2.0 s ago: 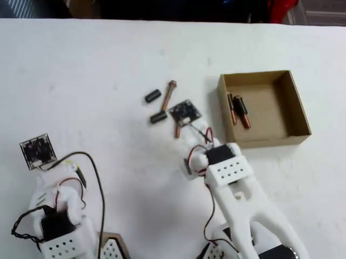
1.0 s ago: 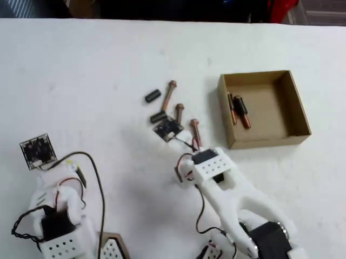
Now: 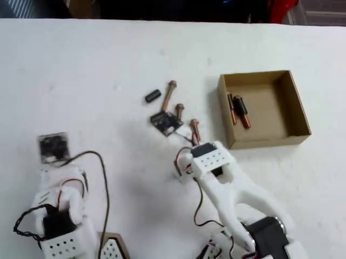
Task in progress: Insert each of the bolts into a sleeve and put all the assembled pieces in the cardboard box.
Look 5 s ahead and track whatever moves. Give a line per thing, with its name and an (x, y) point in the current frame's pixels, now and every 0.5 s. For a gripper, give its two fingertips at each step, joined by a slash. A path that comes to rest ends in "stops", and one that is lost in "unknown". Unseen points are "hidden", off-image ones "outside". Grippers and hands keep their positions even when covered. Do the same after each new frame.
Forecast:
black sleeve: hidden hidden hidden (217, 145) (229, 142) (240, 139) (244, 139) stops
left gripper: (65, 165)/(70, 164) (75, 162)/(79, 163) (78, 156)/(83, 158) (79, 141)/(84, 144) (107, 134)/(113, 136) (137, 127)/(145, 131) (153, 120)/(170, 125) (162, 116)/(182, 122) (166, 115)/(188, 122) (170, 116)/(189, 122) (175, 116)/(184, 120)
right gripper: (193, 165)/(200, 160) (203, 141)/(211, 137) (209, 148)/(217, 145) (212, 147)/(220, 144) (224, 142)/(233, 140) (235, 139)/(245, 139) (238, 140)/(249, 139) stops

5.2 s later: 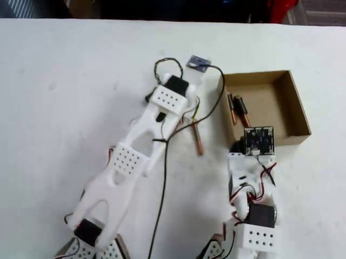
copper bolt: (179, 121) (178, 119) (178, 115) (150, 116) (143, 105) (154, 95) (169, 90) (171, 87) (163, 97) (159, 103) (160, 102)
black sleeve: (244, 140) (239, 140) (229, 140) (201, 141) (174, 138) hidden hidden hidden hidden hidden hidden
left gripper: (177, 117)/(183, 119) (177, 113)/(183, 115) (177, 109)/(183, 112) (150, 107)/(157, 110) (142, 98)/(149, 100) (151, 91)/(159, 93) (165, 89)/(175, 91) (167, 85)/(177, 88) (159, 91)/(170, 97) (156, 98)/(167, 102) (156, 98)/(167, 102)
right gripper: (238, 141)/(249, 140) (234, 141)/(244, 140) (224, 141)/(234, 139) (195, 143)/(206, 139) (168, 138)/(179, 132) (158, 133)/(168, 125) (156, 129)/(166, 120) stops

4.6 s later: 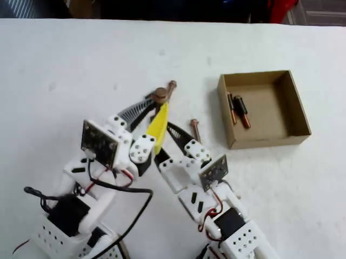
copper bolt: (159, 104) (160, 102) (159, 104) (155, 115) (155, 125) (158, 131) (181, 122) (216, 109) hidden hidden hidden
black sleeve: hidden hidden hidden (153, 128) (155, 129) (158, 131) (180, 124) (216, 112) (246, 90) (251, 91) (250, 100)
left gripper: (155, 99)/(167, 103) (156, 97)/(167, 102) (155, 100)/(166, 104) (151, 112)/(163, 114) (147, 116)/(161, 119) (142, 111)/(161, 118) (114, 104)/(120, 106) (95, 113)/(98, 114) (92, 127)/(95, 128) (90, 132)/(94, 133) (89, 135)/(92, 135)
right gripper: (154, 129)/(164, 121) (154, 129)/(165, 121) (154, 129)/(164, 121) (150, 130)/(162, 122) (150, 132)/(162, 125) (154, 134)/(163, 128) (174, 124)/(187, 119) (208, 111)/(223, 109) (240, 90)/(252, 90) (246, 91)/(257, 92) (245, 99)/(257, 100)

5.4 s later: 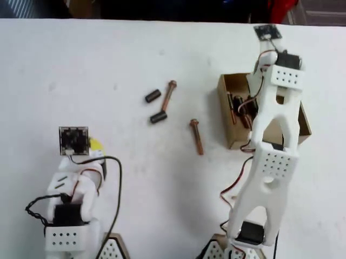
left gripper: (87, 137)/(91, 138) (87, 138)/(91, 139) (88, 139)/(91, 139) (82, 140)/(86, 140) (73, 141)/(77, 141) (72, 141)/(76, 141) stops
right gripper: (245, 105)/(256, 106) (228, 90)/(238, 90) (204, 83)/(213, 80) (178, 100)/(184, 92) (168, 121)/(171, 111) (165, 122)/(167, 110) (161, 123)/(163, 110) (159, 122)/(162, 110) (159, 122)/(163, 110) stops

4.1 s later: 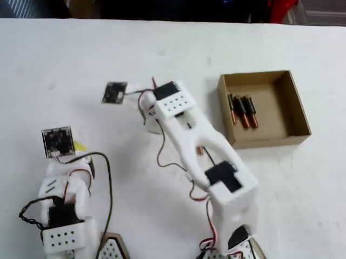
black sleeve: hidden hidden hidden hidden hidden hidden hidden (212, 137) (217, 135) (222, 136) (225, 138)
left gripper: (70, 142)/(74, 142) (70, 142)/(74, 142) (71, 142)/(74, 142) (71, 142)/(75, 142) (71, 142)/(75, 142) (75, 141)/(79, 142) (81, 141)/(84, 141) (78, 138)/(82, 139) (93, 134)/(97, 135) (119, 127)/(123, 128) (142, 118)/(147, 120)
right gripper: (159, 122)/(163, 111) (159, 122)/(163, 112) (158, 122)/(163, 113) (158, 123)/(163, 115) (161, 127)/(166, 120) (179, 132)/(185, 125) (200, 136)/(208, 131) (208, 141)/(217, 135) (212, 141)/(223, 136) (216, 139)/(228, 137) (219, 140)/(231, 138)

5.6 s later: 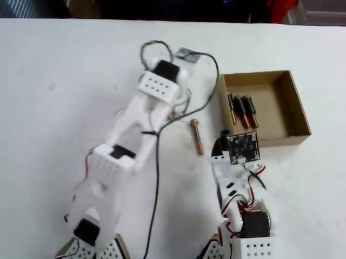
copper bolt: (197, 137) (197, 137) (197, 136) (197, 136) (192, 137) (187, 137) (179, 135) (171, 128) (157, 125) (135, 130) (122, 135)
black sleeve: (225, 138) (249, 139) (250, 140) (251, 140) (251, 140) (251, 140) (251, 140) (248, 139) (235, 138) (205, 137) (175, 134)
left gripper: (162, 119)/(170, 121) (168, 118)/(182, 122) (177, 121)/(193, 125) (185, 123)/(201, 128) (186, 125)/(197, 128) (186, 128)/(193, 130) (179, 126)/(186, 128) (170, 122)/(176, 125) (156, 120)/(163, 124) (136, 121)/(142, 126) (127, 118)/(134, 122)
right gripper: (219, 140)/(231, 138) (243, 140)/(255, 140) (244, 140)/(256, 140) (245, 140)/(257, 140) (245, 140)/(257, 140) (245, 140)/(257, 140) (245, 140)/(257, 140) (242, 139)/(254, 139) (229, 139)/(241, 138) (199, 139)/(211, 135) (169, 137)/(181, 130)

